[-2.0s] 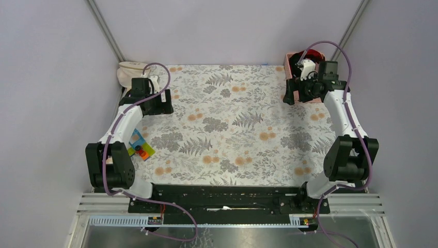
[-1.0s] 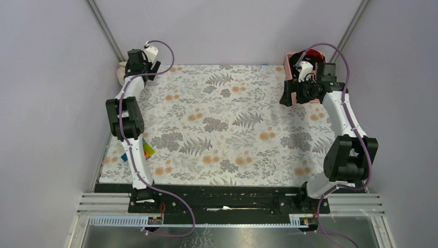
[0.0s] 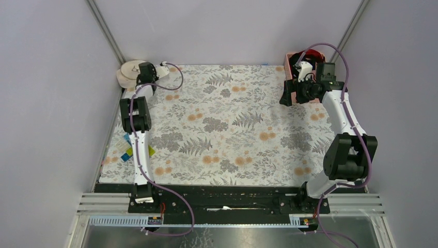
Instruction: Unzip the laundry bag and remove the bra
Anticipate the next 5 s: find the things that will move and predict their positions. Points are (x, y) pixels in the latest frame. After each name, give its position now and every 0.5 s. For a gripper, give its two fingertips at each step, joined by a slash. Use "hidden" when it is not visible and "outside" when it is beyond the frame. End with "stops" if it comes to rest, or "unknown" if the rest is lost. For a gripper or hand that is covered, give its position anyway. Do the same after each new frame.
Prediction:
round cream mesh laundry bag: (133, 74) (154, 78) (201, 97) (223, 127) (218, 140) (215, 135) (212, 130) (197, 115) stops
robot's left gripper: (143, 76)/(143, 76) (164, 80)/(164, 80) (206, 105)/(206, 105) (220, 143)/(220, 143) (208, 142)/(207, 153) (197, 140)/(202, 149) (199, 136)/(200, 142) (180, 113)/(186, 131) (202, 128)/(207, 145) (201, 118)/(207, 130) (203, 121)/(203, 121)
robot's right gripper: (280, 102)/(295, 98) (279, 98)/(294, 95) (278, 98)/(293, 94) (276, 106)/(289, 103) (257, 122)/(267, 117) (241, 124)/(249, 121) (237, 129)/(244, 126) (238, 128)/(245, 124) (238, 123)/(246, 118) (246, 115)/(255, 111) (247, 116)/(256, 113)

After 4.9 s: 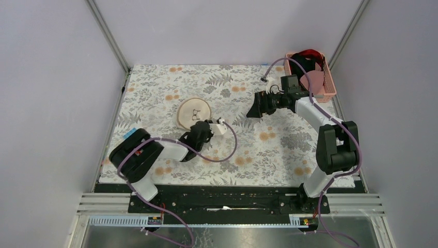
round cream mesh laundry bag: (194, 114) (216, 119) (222, 123) (223, 124) (224, 125) (225, 126) (226, 126) stops
robot's left gripper: (201, 123)/(201, 123) (215, 123)/(215, 123) (222, 121)/(222, 121) (225, 125)/(225, 125) (226, 126)/(226, 126) (222, 126)/(222, 126) (213, 125)/(215, 131) (224, 126)/(226, 138) (223, 129)/(223, 129) (216, 122)/(216, 127) (225, 125)/(226, 137)
robot's right gripper: (247, 116)/(256, 112) (244, 122)/(252, 118) (238, 125)/(242, 122) (233, 121)/(238, 118) (233, 122)/(236, 121) (235, 122)/(235, 122) (233, 127)/(233, 127) (232, 129)/(232, 129) (233, 129)/(233, 129) (239, 127)/(239, 127) (236, 130)/(236, 130)

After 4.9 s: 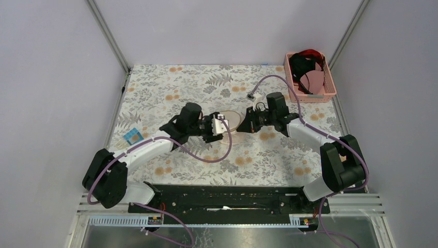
round cream mesh laundry bag: (229, 127) (228, 128) (231, 130) (232, 132) (233, 131) (231, 131) (232, 133) (233, 136) (230, 136) (227, 137) (227, 139)
robot's left gripper: (222, 124)/(223, 136) (228, 129)/(228, 129) (223, 128)/(223, 128) (218, 123)/(219, 126) (225, 125)/(226, 137) (230, 123)/(231, 134) (234, 126)/(236, 137) (234, 130)/(234, 131) (227, 120)/(227, 120) (219, 114)/(221, 124) (233, 124)/(234, 134)

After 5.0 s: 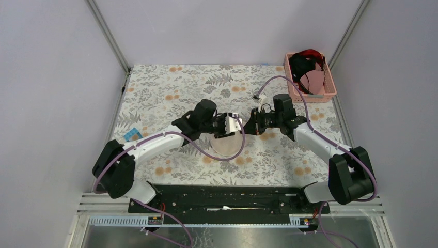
round cream mesh laundry bag: (227, 139) (229, 137) (227, 132) (226, 134) (225, 133) (225, 131) (226, 128) (224, 129) (225, 129) (227, 127) (228, 126)
robot's left gripper: (234, 125)/(234, 132) (227, 125)/(227, 125) (219, 114)/(219, 114) (221, 115)/(222, 131) (231, 126)/(231, 129) (220, 122)/(220, 122) (217, 114)/(219, 127) (231, 117)/(232, 130) (230, 124)/(230, 124) (225, 125)/(225, 125) (230, 119)/(231, 132)
robot's right gripper: (240, 131)/(240, 131) (245, 129)/(245, 129) (245, 124)/(245, 124) (238, 129)/(238, 129) (237, 129)/(237, 129) (244, 124)/(244, 124) (239, 125)/(239, 125) (236, 126)/(236, 126) (238, 124)/(238, 124) (245, 122)/(245, 122) (240, 124)/(240, 124)

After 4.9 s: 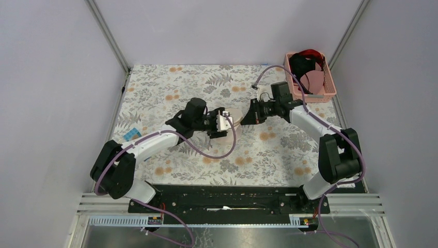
round cream mesh laundry bag: (227, 126) (229, 123) (231, 121) (229, 123) (229, 125) (229, 125) (229, 125) (228, 124) (225, 131) (222, 142) (222, 144)
robot's left gripper: (227, 119)/(228, 132) (231, 123)/(231, 124) (229, 124)/(229, 124) (226, 132)/(226, 132) (214, 130)/(217, 141) (213, 113)/(220, 116) (218, 113)/(219, 113) (219, 109)/(219, 109) (217, 119)/(217, 119) (213, 127)/(213, 133) (213, 129)/(212, 139)
robot's right gripper: (241, 123)/(241, 123) (240, 124)/(240, 124) (243, 124)/(243, 124) (239, 133)/(239, 133) (244, 137)/(249, 135) (244, 122)/(249, 121) (248, 118)/(254, 118) (249, 117)/(255, 117) (249, 113)/(255, 114) (240, 118)/(247, 118) (232, 128)/(236, 128)

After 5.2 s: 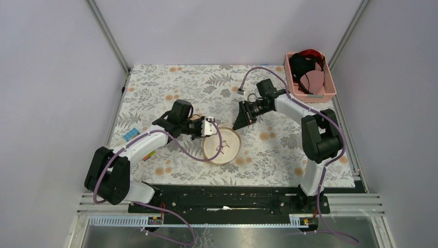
round cream mesh laundry bag: (222, 145) (220, 140) (220, 135) (220, 131) (222, 131) (220, 129) (221, 129) (220, 129) (214, 130) (214, 131) (212, 137)
robot's left gripper: (213, 131)/(212, 134) (217, 125)/(217, 125) (219, 103)/(219, 114) (211, 110)/(218, 122) (206, 124)/(213, 131) (209, 114)/(220, 124) (223, 112)/(238, 123) (218, 112)/(233, 123) (202, 109)/(216, 117) (192, 121)/(201, 125) (202, 135)/(208, 142)

